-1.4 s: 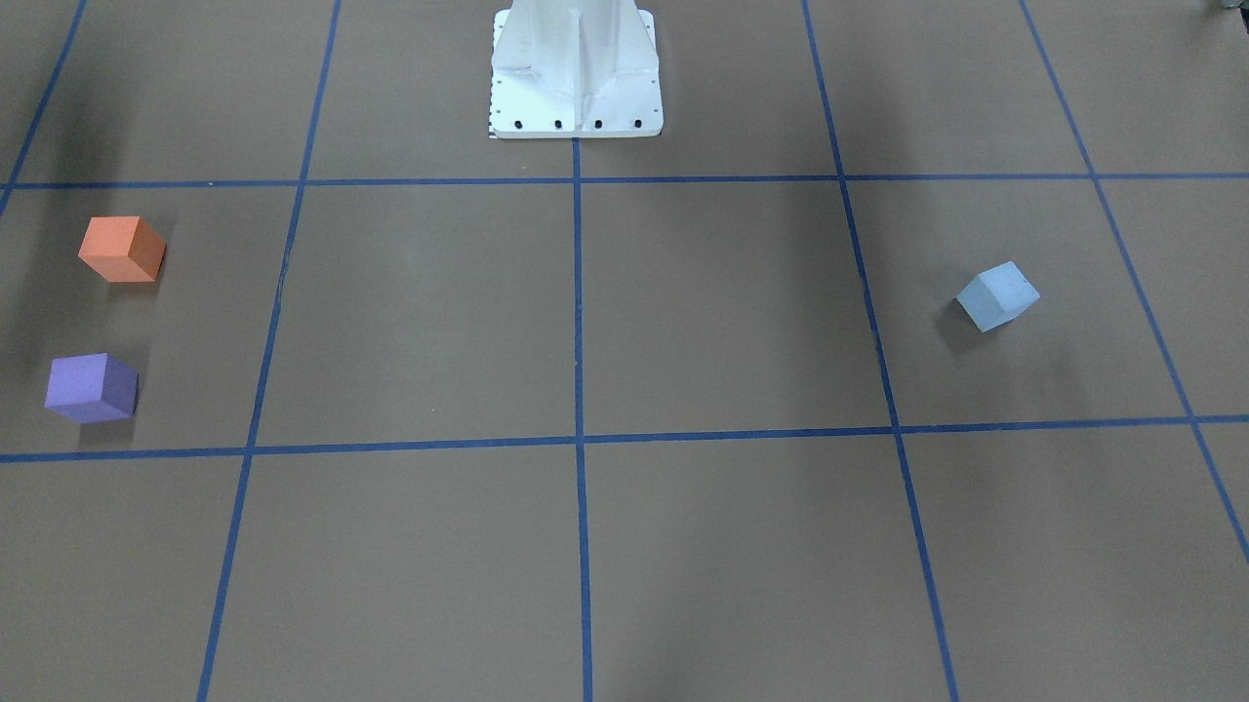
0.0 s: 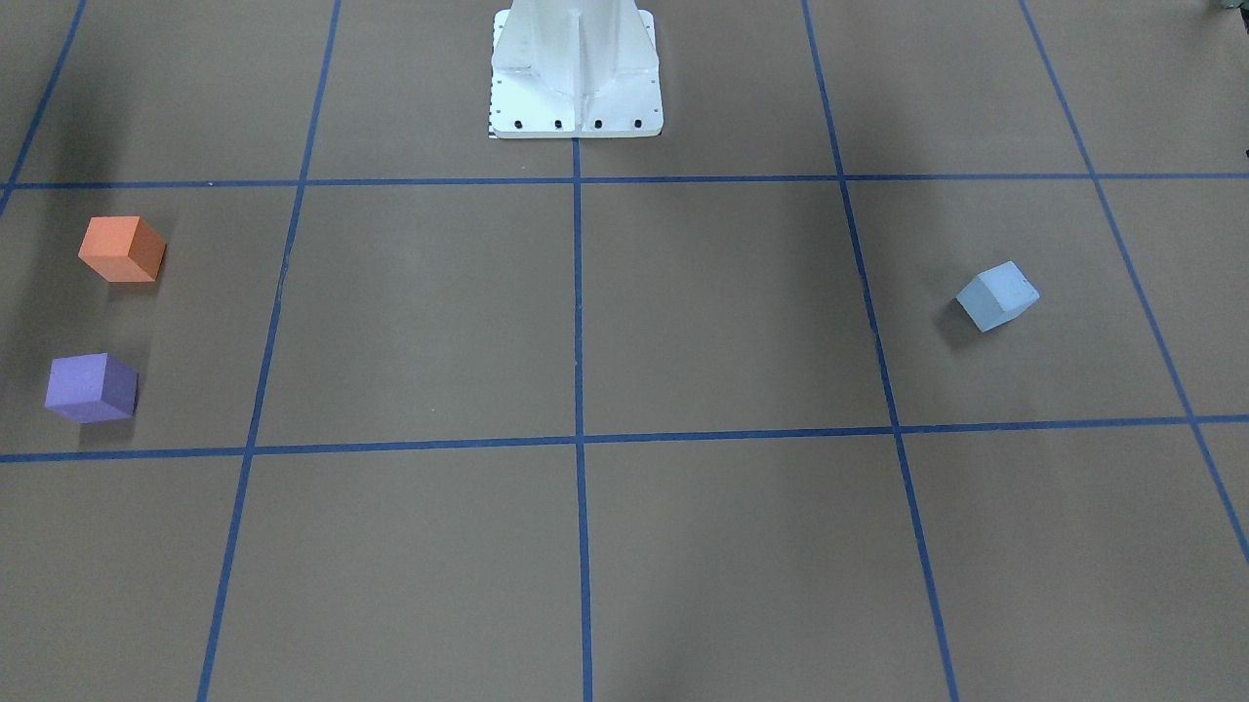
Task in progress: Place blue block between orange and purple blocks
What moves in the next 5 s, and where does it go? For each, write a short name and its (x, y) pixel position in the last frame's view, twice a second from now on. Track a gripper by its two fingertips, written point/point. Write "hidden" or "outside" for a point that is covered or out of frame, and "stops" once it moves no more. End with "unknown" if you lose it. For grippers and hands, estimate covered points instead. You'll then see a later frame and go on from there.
light blue block: (997, 296) (997, 296) (997, 296) (997, 296) (997, 296) (997, 296) (899, 313) (785, 333) (673, 336) (619, 333) (599, 331)
robot's left gripper: outside/(1247, 165) (1210, 204)/(1153, 205) (1098, 254)/(1040, 266) (1033, 281)/(975, 292) (1022, 284)/(964, 296) (1011, 290)/(958, 300) (959, 308)/(921, 313) (813, 329)/(772, 330) (641, 328)/(599, 322) (595, 328)/(556, 320) (604, 323)/(541, 311)

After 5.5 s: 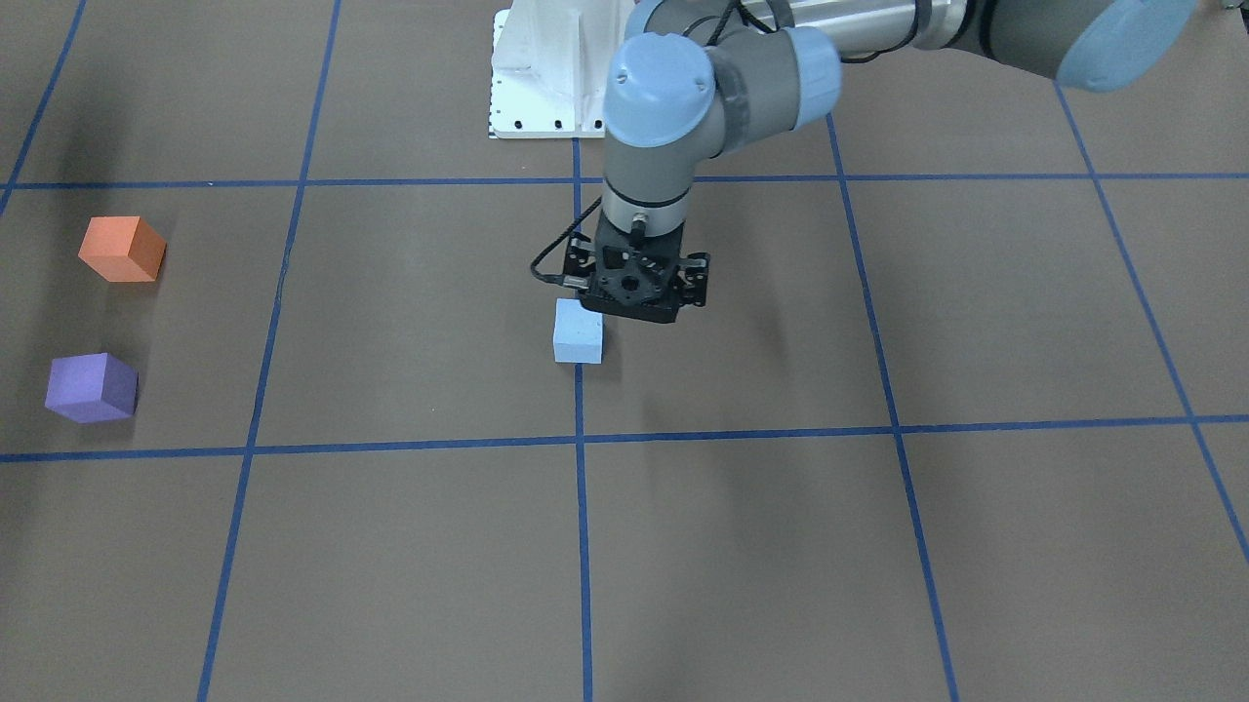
light blue block: (578, 330) (578, 330) (578, 330) (578, 330) (578, 330) (578, 330) (575, 334) (572, 338) (475, 329) (336, 315) (202, 298)
robot's left gripper: (698, 318)/(622, 302) (973, 349)/(886, 325) outside/(1165, 288) outside outside outside stops
robot's right gripper: outside (98, 242)/(20, 257) (305, 254)/(229, 262) (482, 250)/(406, 252) (583, 292)/(512, 292) (600, 315)/(532, 315) (607, 326)/(541, 323) (594, 331)/(554, 330) (571, 339)/(528, 338) (424, 319)/(375, 322) (223, 283)/(171, 285)

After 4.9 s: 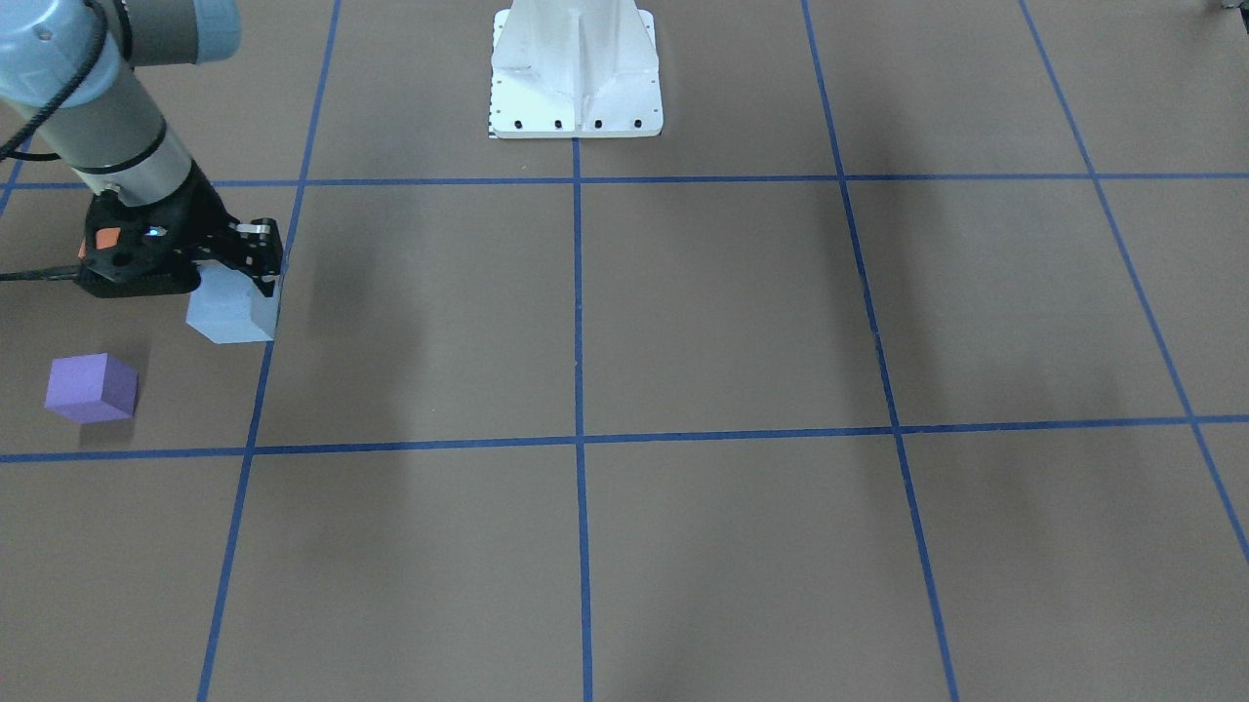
light blue block: (232, 304) (115, 281) (102, 299) (98, 320) stops
robot's right gripper: (271, 292)/(219, 294) (145, 270)/(95, 271) (123, 307)/(79, 308) (130, 313)/(87, 314) (128, 303)/(84, 305) (141, 288)/(71, 293) (49, 273)/outside outside outside stops

